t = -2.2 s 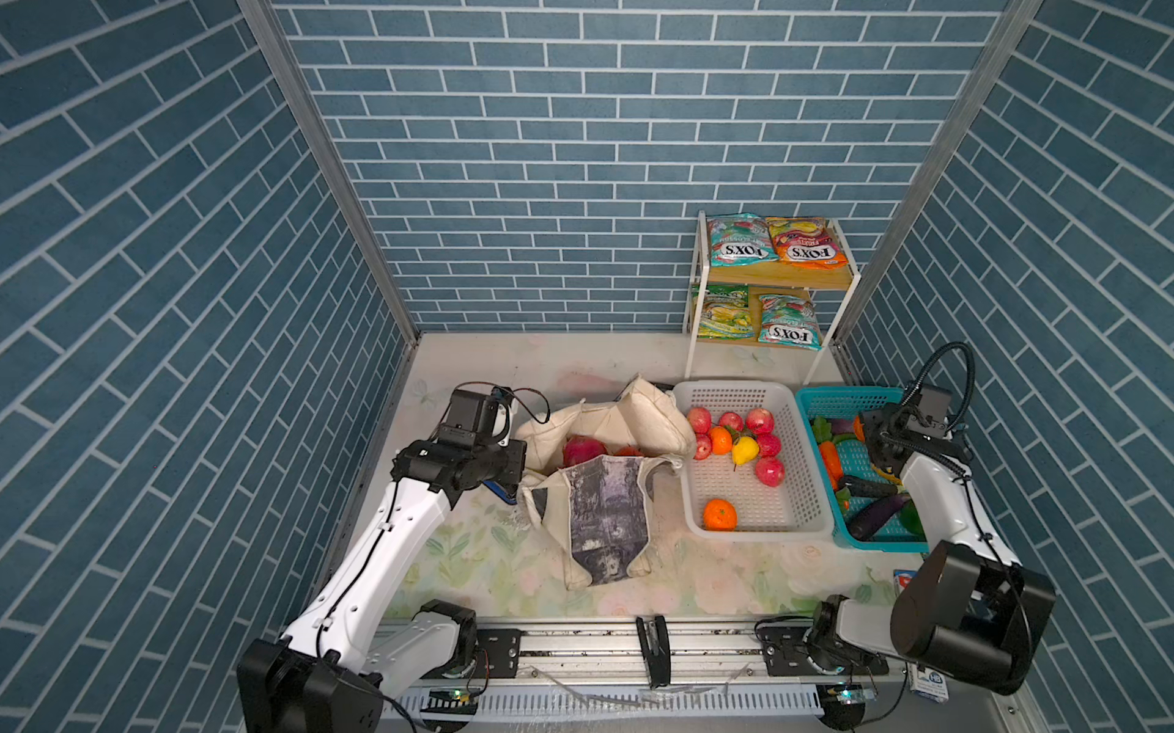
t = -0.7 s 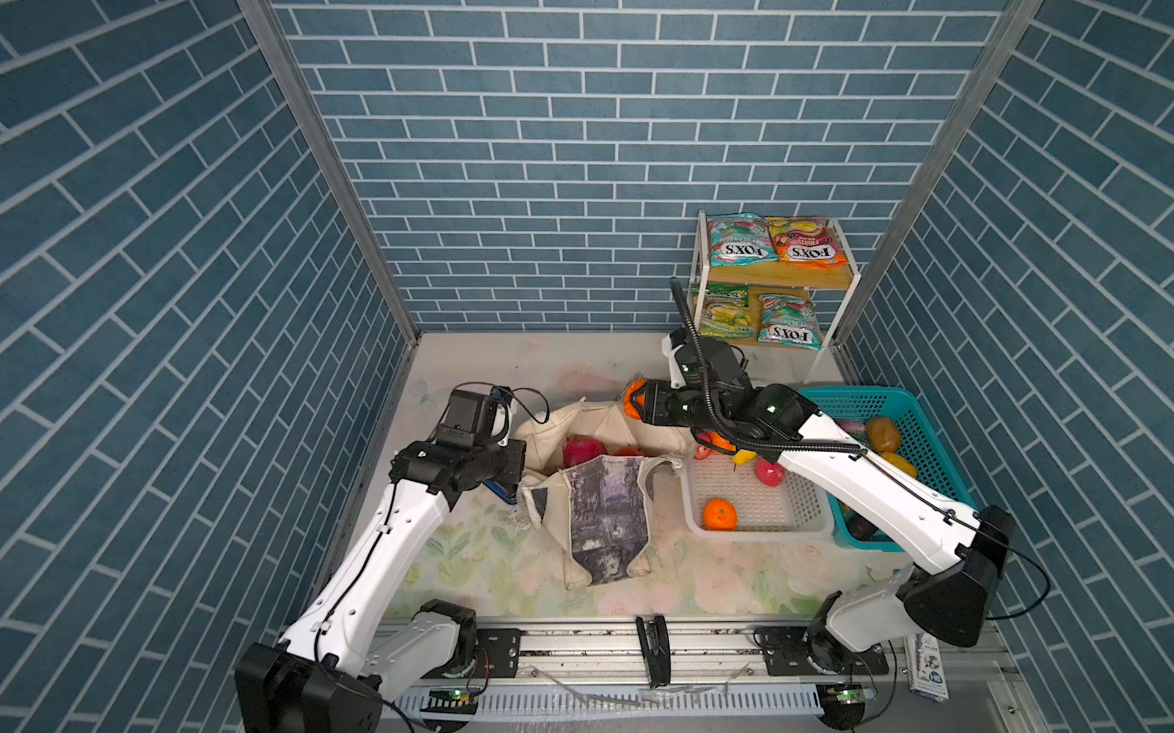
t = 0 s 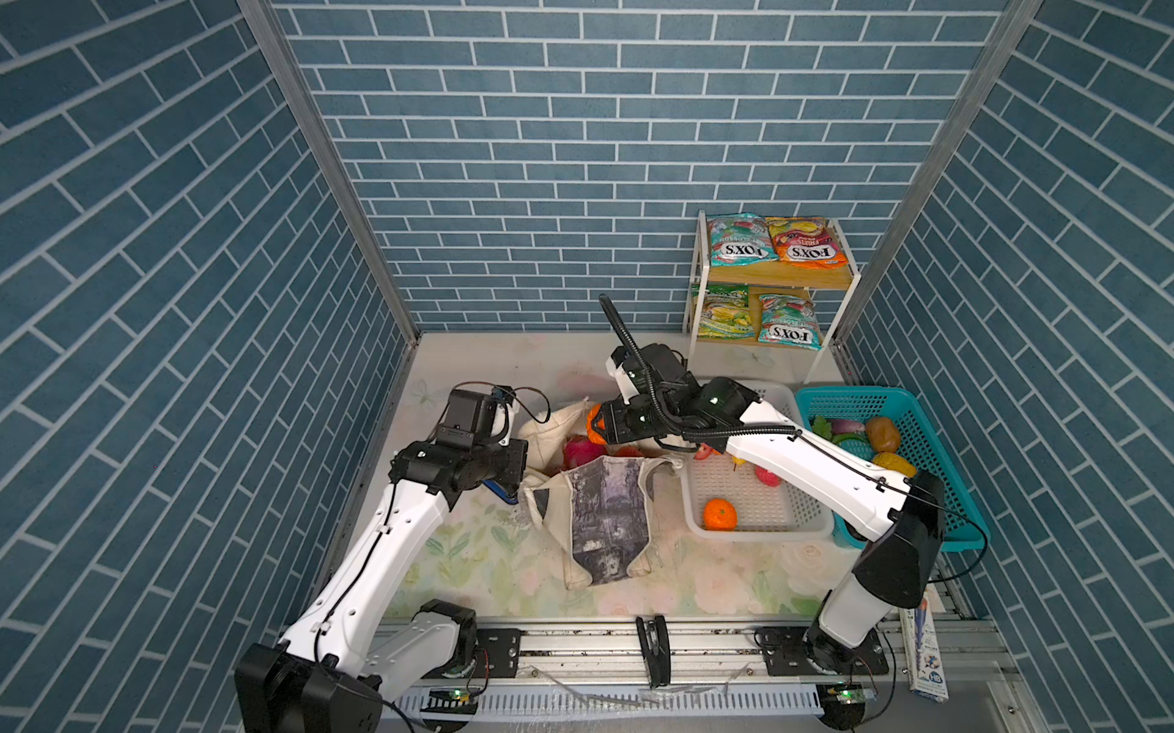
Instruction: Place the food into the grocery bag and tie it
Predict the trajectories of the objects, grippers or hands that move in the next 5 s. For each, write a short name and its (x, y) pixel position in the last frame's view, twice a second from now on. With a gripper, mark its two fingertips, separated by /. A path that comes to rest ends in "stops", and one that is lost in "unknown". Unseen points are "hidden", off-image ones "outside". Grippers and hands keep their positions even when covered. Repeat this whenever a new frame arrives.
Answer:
robot's right gripper: (593, 426)/(614, 421) (590, 443)/(611, 438) (580, 449)/(623, 436) (600, 415)/(646, 397) (731, 368)/(788, 367) (801, 420)/(853, 435) (823, 438)/(871, 458) (843, 435)/(884, 465) (876, 435)/(910, 473) (873, 391)/(886, 425) (859, 312)/(858, 343)

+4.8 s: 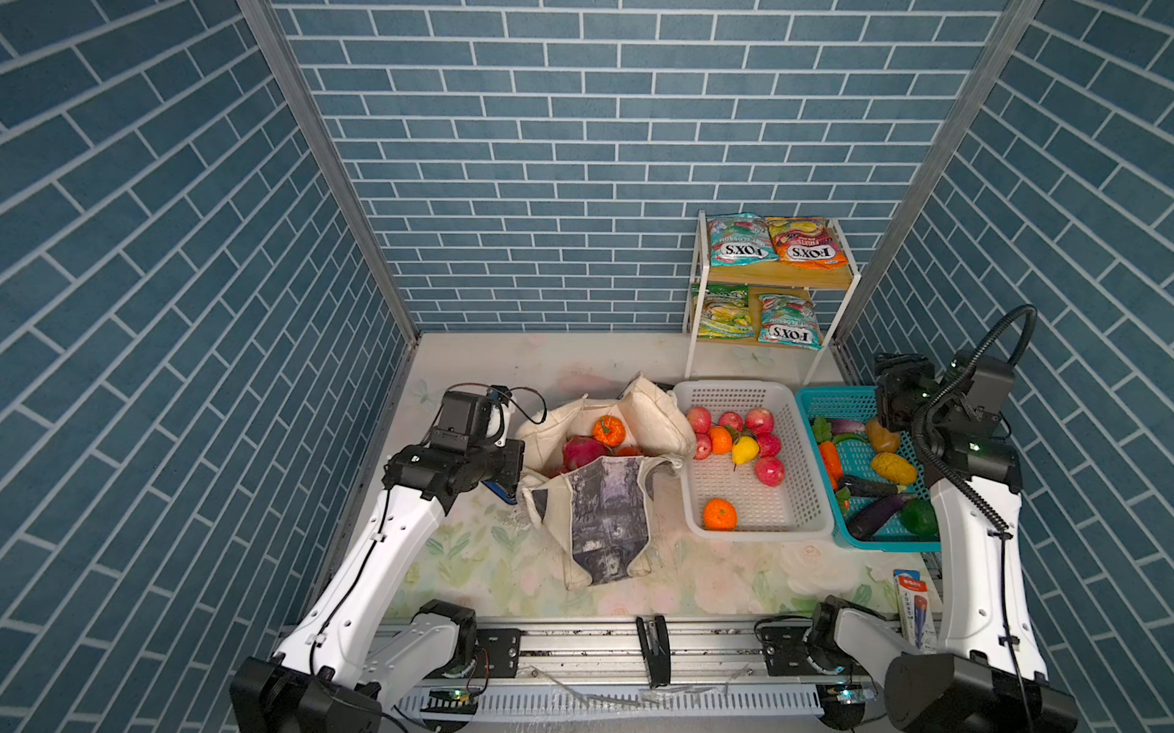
orange Fox's candy packet: (803, 240) (803, 240) (803, 240) (803, 240) (803, 240) (803, 239) (803, 238) (817, 245) (828, 257) (813, 290) (715, 366)
robot's right gripper: (876, 355)/(877, 387) (836, 264)/(833, 292) (815, 250)/(810, 275) (814, 251)/(808, 273) (813, 253)/(808, 271) (812, 253)/(807, 267) (807, 262)/(807, 264) (823, 243)/(823, 244) (827, 223)/(827, 223) (810, 261)/(810, 261) (711, 351)/(712, 352)

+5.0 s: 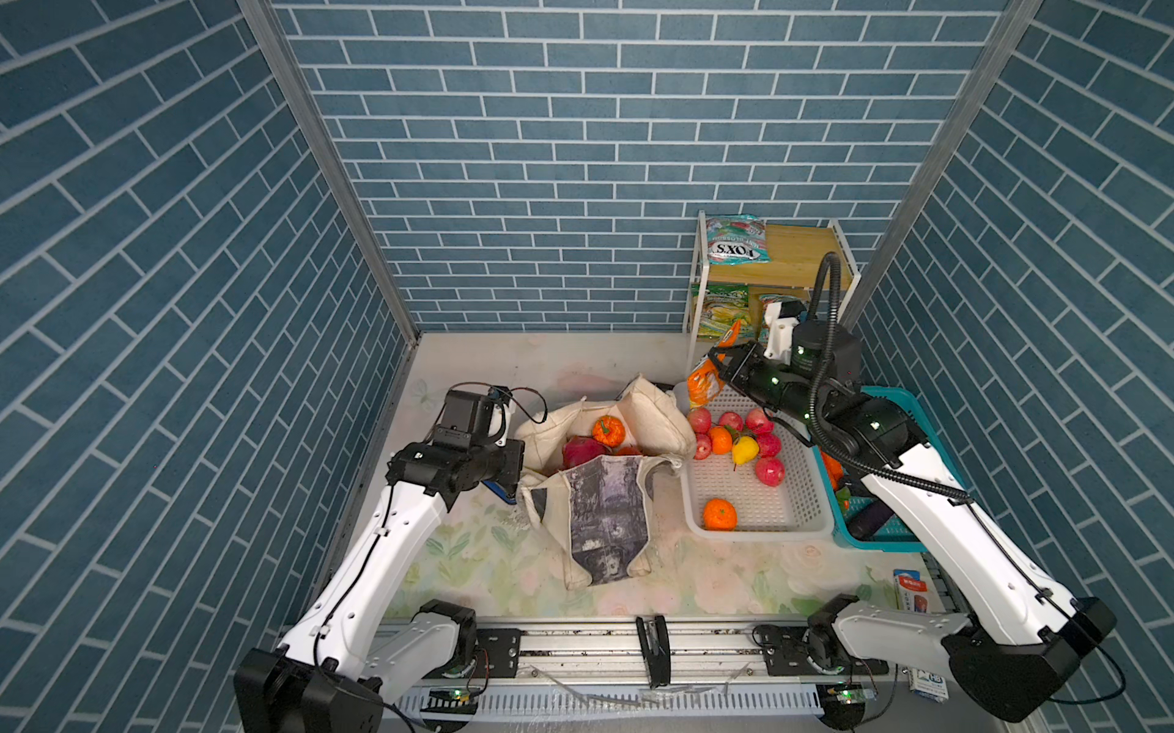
orange Fox's candy packet: (715, 366) (651, 373) (614, 395) (602, 416) (607, 431) (616, 436) (631, 429) (657, 438) (638, 433) (619, 427) (604, 428)
robot's right gripper: (711, 351)/(712, 352) (651, 367)/(652, 367) (607, 389)/(608, 389) (597, 418)/(598, 418) (604, 430)/(605, 430) (618, 437)/(619, 437) (657, 435)/(657, 435) (656, 438)/(656, 439) (610, 428)/(610, 428) (601, 425)/(602, 425) (600, 422)/(600, 422)

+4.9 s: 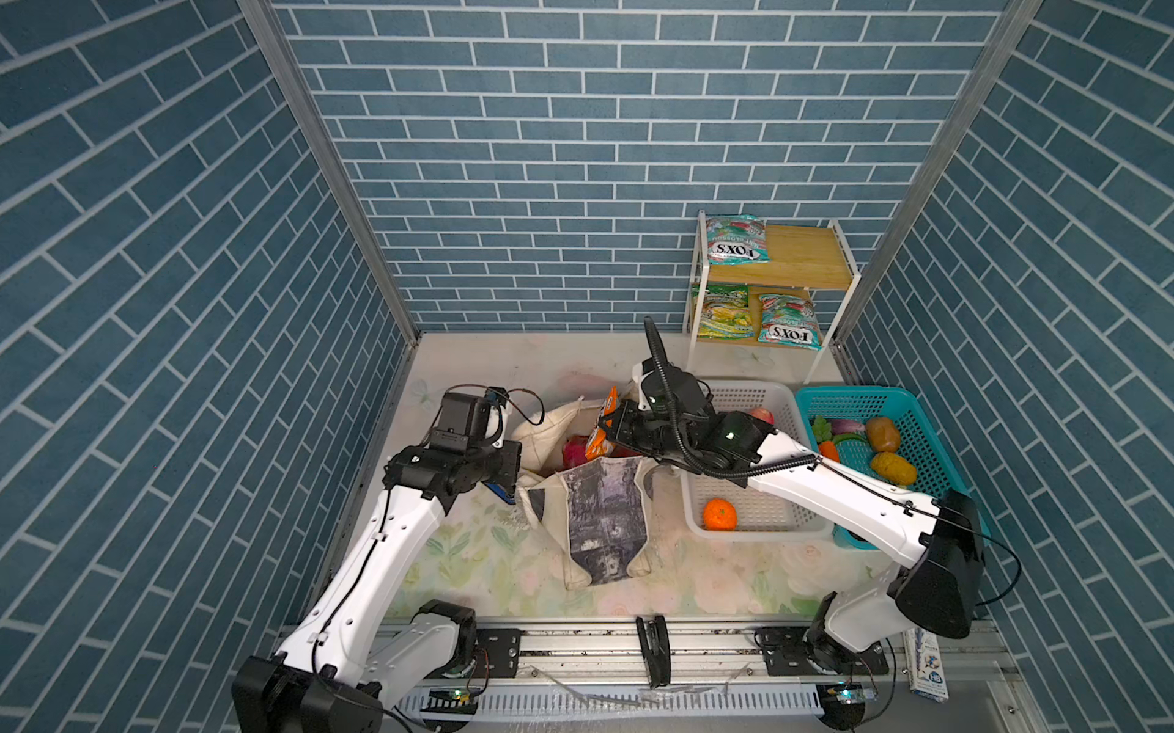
orange Fox's candy packet: (604, 423) (604, 445) (627, 442) (638, 442) stops
robot's right gripper: (601, 421)/(601, 421) (592, 414)/(606, 419) (596, 402)/(639, 409) (659, 372)/(706, 378) (747, 305)/(809, 309) (796, 251)/(850, 259) (778, 256)/(812, 270) (767, 247)/(791, 265) (759, 239)/(777, 258) (755, 241)/(768, 258) (757, 247)/(759, 252)

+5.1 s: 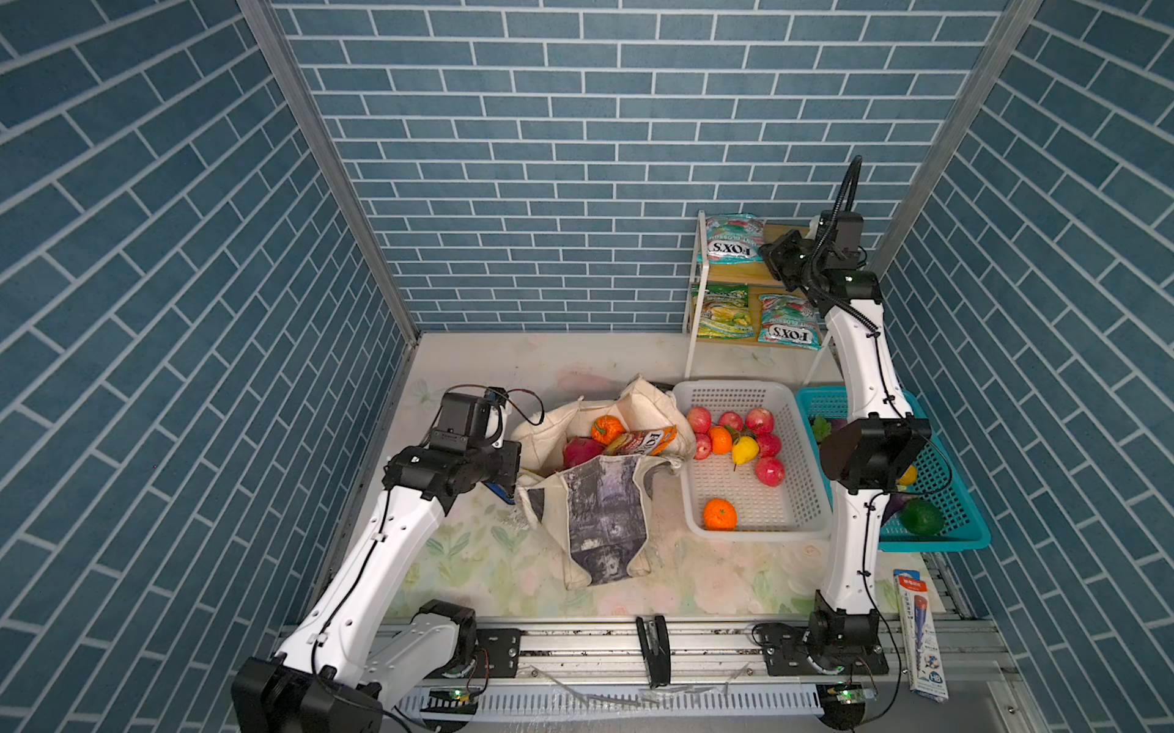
teal Fox's candy packet: (734, 238) (757, 253) (768, 283) (721, 356) (642, 407) (608, 420) (594, 421) (589, 411) (583, 424) (579, 434) (576, 434)
robot's right gripper: (757, 248)/(759, 251) (791, 228)/(791, 228) (799, 237)/(799, 238) (715, 322)/(716, 323) (640, 366)/(641, 366) (605, 380)/(606, 380) (591, 381)/(591, 382) (594, 364)/(595, 364) (583, 384)/(583, 384) (578, 402)/(578, 402) (578, 407)/(578, 407)

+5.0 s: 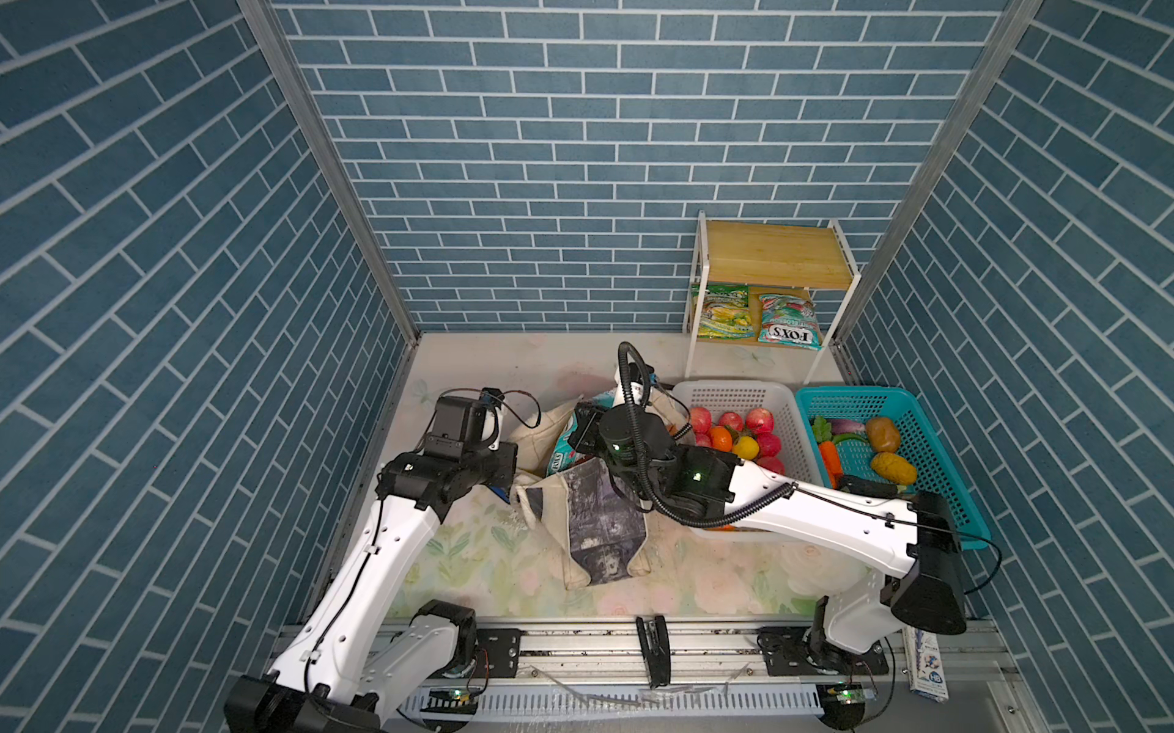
small orange pumpkin: hidden hidden (604, 432) (604, 432) (603, 430) (600, 421) (597, 413) (595, 412) (597, 409) (606, 412) (607, 412)
orange Fox's candy packet: (640, 438) (640, 438) (639, 439) (639, 440) (636, 440) (622, 440) (609, 440) stops
teal Fox's candy packet: (576, 434) hidden (609, 443) (610, 442) (607, 443) (596, 448) (584, 453) (578, 453) (576, 447) stops
cream printed tote bag: (602, 480) (602, 480) (602, 480) (602, 480) (601, 475) (599, 460) (597, 446) stops
robot's left gripper: (510, 452)/(510, 452) (510, 452)/(511, 452) (510, 452)/(510, 452) (510, 452)/(511, 453) (510, 453)/(510, 453) (516, 427)/(516, 427) (534, 403)/(535, 403) (522, 410)/(522, 410) (538, 400)/(539, 400) (566, 399)/(567, 399) (553, 393)/(554, 392)
robot's right gripper: (577, 406)/(578, 407) (577, 408)/(589, 412) (595, 394)/(610, 396) (710, 398)/(729, 403) (682, 448)/(698, 452) (659, 410)/(660, 410) (641, 388)/(642, 388) (644, 392)/(645, 392) (635, 400)/(636, 400) (613, 411)/(614, 411) (619, 403)/(619, 403)

